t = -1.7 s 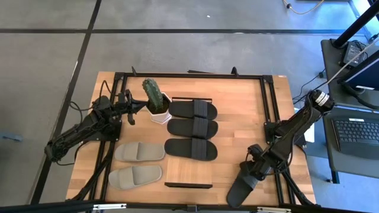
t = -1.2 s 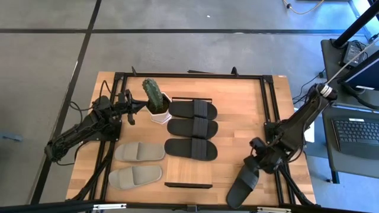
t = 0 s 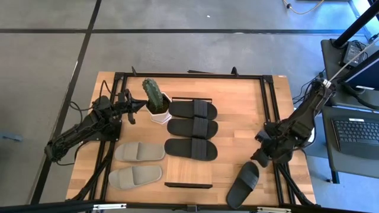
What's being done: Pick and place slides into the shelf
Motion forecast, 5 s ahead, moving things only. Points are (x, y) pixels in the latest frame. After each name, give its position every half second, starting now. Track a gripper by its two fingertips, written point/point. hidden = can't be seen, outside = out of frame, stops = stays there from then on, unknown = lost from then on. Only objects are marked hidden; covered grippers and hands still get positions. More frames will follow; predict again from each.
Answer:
robot's right gripper: (251, 159)/(254, 155) (246, 168)/(247, 167) (249, 169)/(250, 168) (250, 170)/(252, 169) (249, 171)/(251, 171) (246, 175)/(249, 175) (246, 176)/(247, 175) stops

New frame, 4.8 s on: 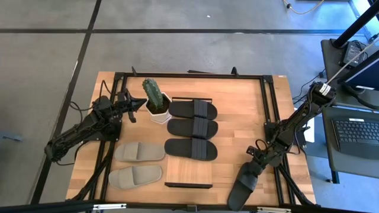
black slide sandal: (243, 186) (242, 188) (242, 189) (229, 173) (216, 161) (197, 167) (185, 175) stops
robot's right gripper: (245, 174)/(246, 174) (245, 176)/(245, 176) (246, 181)/(246, 181) (247, 186)/(247, 186) (233, 155)/(233, 155) (211, 168)/(211, 168) (199, 176)/(199, 176) stops

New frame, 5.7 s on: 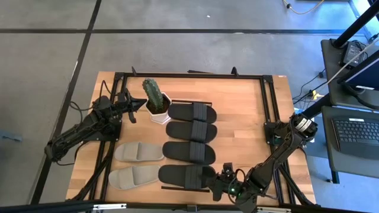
robot's right gripper: (199, 178)/(200, 177) (198, 180)/(200, 178) (198, 181)/(199, 180) (198, 181)/(200, 180) (194, 179)/(197, 178) (195, 178)/(197, 176) (196, 179)/(198, 177) (196, 179)/(198, 177) (202, 176)/(206, 175) (227, 165)/(232, 162) (243, 138)/(247, 134)

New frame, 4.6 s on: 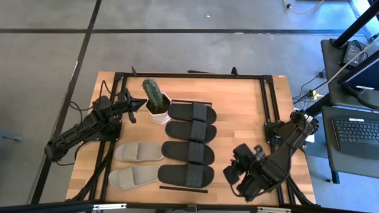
robot's left gripper: (147, 100)/(147, 100) (146, 99)/(146, 99) (146, 99)/(146, 99) (146, 99)/(146, 99) (146, 99)/(146, 99) (148, 106)/(147, 113) (144, 118)/(140, 126) (140, 119)/(137, 128) (149, 127)/(146, 135) (146, 133)/(148, 140) (133, 145)/(139, 150)
robot's right gripper: (232, 160)/(237, 157) (246, 131)/(249, 127) (233, 132)/(236, 129) (230, 130)/(233, 127) (232, 122)/(235, 119) (232, 122)/(235, 119) (231, 122)/(235, 119) (231, 121)/(235, 119) (232, 118)/(235, 116) stops

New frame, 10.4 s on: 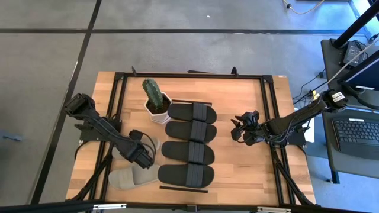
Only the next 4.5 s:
beige slide sandal: (136, 149) (134, 153) (132, 157) (129, 163) (125, 177) (124, 190) (120, 197) (128, 188) (143, 177) (150, 167)
robot's left gripper: (130, 148)/(130, 148) (133, 141)/(133, 141) (135, 145)/(135, 145) (124, 156)/(124, 156) (121, 167)/(121, 167) (128, 179)/(128, 179) (129, 184)/(129, 184) (137, 178)/(137, 178) (152, 169)/(152, 169) (160, 159)/(160, 159)
robot's right gripper: (231, 120)/(235, 117) (231, 120)/(235, 117) (231, 120)/(235, 117) (231, 120)/(235, 117) (231, 121)/(234, 118) (230, 121)/(233, 118) (228, 121)/(231, 119) (228, 122)/(231, 119) (225, 127)/(228, 123) (227, 145)/(227, 140)

